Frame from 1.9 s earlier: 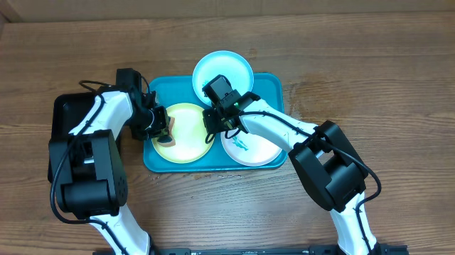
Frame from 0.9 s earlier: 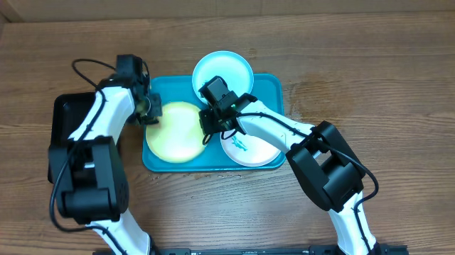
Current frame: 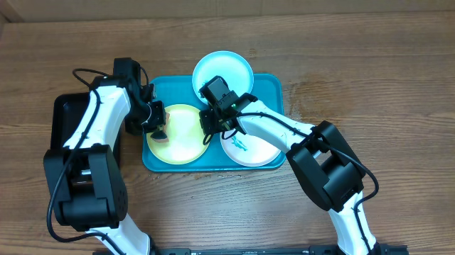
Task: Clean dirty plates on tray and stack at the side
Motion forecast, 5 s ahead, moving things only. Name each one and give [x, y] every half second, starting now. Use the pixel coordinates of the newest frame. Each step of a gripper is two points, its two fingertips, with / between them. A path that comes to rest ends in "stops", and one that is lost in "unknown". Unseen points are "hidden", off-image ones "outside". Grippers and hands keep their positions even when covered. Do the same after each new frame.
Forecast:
yellow plate: [178, 134] [180, 135] [175, 132] [177, 132] [179, 132] [185, 98] [197, 92] [198, 105] [252, 95] [301, 87] [312, 96]
pink and green sponge: [160, 130] [168, 141] [153, 134] [112, 108] [71, 82] [73, 94] [79, 98] stops
robot's left gripper: [161, 128]/[161, 128] [166, 140]/[166, 140] [148, 128]/[148, 128] [159, 94]/[160, 94] [71, 89]/[71, 88] [71, 96]/[71, 96] [77, 98]/[77, 98] stops
robot's right gripper: [207, 124]/[207, 124] [207, 124]/[207, 124] [205, 126]/[205, 126] [206, 125]/[207, 125] [206, 119]/[206, 119] [204, 77]/[204, 77] [200, 76]/[200, 76] [212, 95]/[212, 95] [287, 83]/[287, 83] [342, 95]/[342, 95] [347, 105]/[352, 108]

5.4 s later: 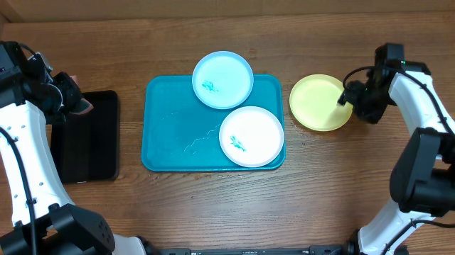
light blue plate: [223, 79] [223, 79] [223, 79] [223, 79] [221, 81] [212, 90] [198, 106] [185, 122] [182, 125] stops
pink and green sponge: [80, 98] [80, 98] [80, 98] [80, 98] [80, 98] [80, 98] [80, 98] [80, 98] [88, 98] [114, 101] [149, 113]
robot's left gripper: [78, 98]/[78, 98] [78, 98]/[78, 98] [78, 99]/[78, 98] [78, 99]/[78, 98] [78, 99]/[78, 98] [78, 99]/[78, 98] [78, 99]/[78, 98] [78, 99]/[78, 98] [81, 98]/[81, 98] [112, 99]/[112, 99] [155, 115]/[155, 115]
robot's right gripper: [336, 103]/[355, 114] [265, 59]/[289, 58] [231, 66]/[260, 59] [228, 74]/[252, 60] [230, 75]/[248, 64] [237, 76]/[240, 74] [211, 97]/[211, 97] [201, 109]/[211, 103] [203, 111]/[210, 106] [209, 114]/[209, 114] [201, 114]/[210, 110]

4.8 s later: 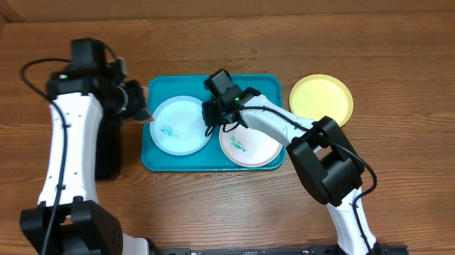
pink and green sponge: [143, 107] [159, 121] [163, 121] [167, 121] [172, 121] [177, 122] [179, 122] [179, 122] [182, 129] [177, 129] [178, 125]
robot's left gripper: [144, 108]/[144, 108] [157, 120]/[157, 120] [165, 121]/[165, 121] [166, 118]/[166, 118] [169, 120]/[169, 120] [176, 120]/[176, 120] [177, 120]/[177, 120] [176, 116]/[177, 116] [183, 125]/[183, 125] [167, 129]/[167, 129] [170, 107]/[171, 107]
robot's right gripper: [206, 117]/[210, 116] [202, 110]/[207, 106] [206, 111]/[206, 110] [212, 118]/[212, 118] [203, 111]/[214, 107] [207, 114]/[214, 110] [212, 115]/[212, 115] stops

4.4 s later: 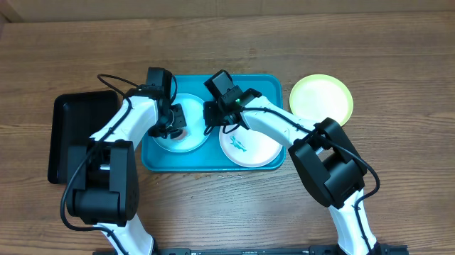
light blue plate: [181, 123] [181, 123] [181, 123] [182, 122] [185, 118] [184, 113] [179, 99] [198, 91] [224, 84] [282, 86] [326, 99]
pink and green sponge: [177, 130] [178, 126] [179, 122] [173, 115] [157, 106] [124, 102] [96, 111] stops
robot's left gripper: [173, 127]/[174, 127] [163, 113]/[163, 113] [186, 112]/[187, 112] [154, 126]/[154, 126] [147, 104]/[147, 104] [95, 105]/[95, 105] [86, 112]/[86, 112] [90, 110]/[90, 110] stops
robot's right gripper: [210, 116]/[210, 116] [210, 116]/[210, 116] [211, 116]/[211, 116] [210, 116]/[210, 116] [214, 110]/[214, 110] [215, 104]/[215, 104] [196, 87]/[196, 87] [195, 81]/[195, 80] [235, 89]/[235, 89] [318, 81]/[318, 81] [353, 102]/[361, 105]

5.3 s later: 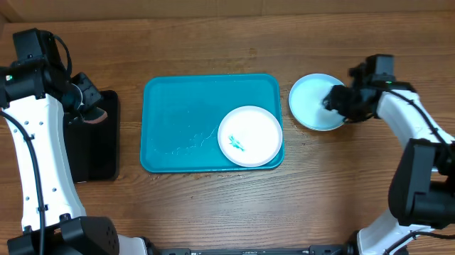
white plate: [250, 137] [250, 137] [250, 137] [242, 137] [228, 137] [214, 131] [203, 127] [200, 127] stops
pink and green sponge: [95, 112] [95, 112] [96, 111] [97, 111] [97, 111] [97, 111] [99, 110] [93, 125] [93, 144] [92, 150] [94, 130]
robot's left gripper: [92, 108]/[92, 108] [92, 108]/[92, 108] [94, 108]/[94, 108] [94, 107]/[94, 107] [94, 107]/[94, 107] [94, 107]/[94, 107] [96, 105]/[96, 105] [86, 119]/[86, 119] [94, 140]/[95, 140] [91, 149]/[96, 143] [86, 130]/[86, 130]
robot's right gripper: [319, 102]/[335, 107] [246, 123]/[265, 110] [251, 124]/[270, 106] [251, 126]/[260, 119] [248, 128]/[256, 126] [244, 129]/[244, 129] [228, 129]/[228, 129] stops

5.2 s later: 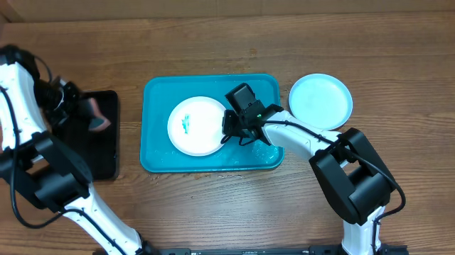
pink and green sponge: [97, 115] [163, 115] [194, 121] [197, 125] [199, 125] [201, 126] [200, 125] [191, 118] [200, 118] [178, 137] [158, 112]
robot's left gripper: [97, 116]/[97, 116] [172, 108]/[173, 107] [194, 126]/[198, 126] [187, 124]/[198, 122] [193, 127]/[199, 126] [204, 125]/[204, 125] [193, 128]/[193, 128] [176, 117]/[176, 117] [200, 114]/[200, 114] [173, 135]/[173, 135] [149, 106]/[150, 106]

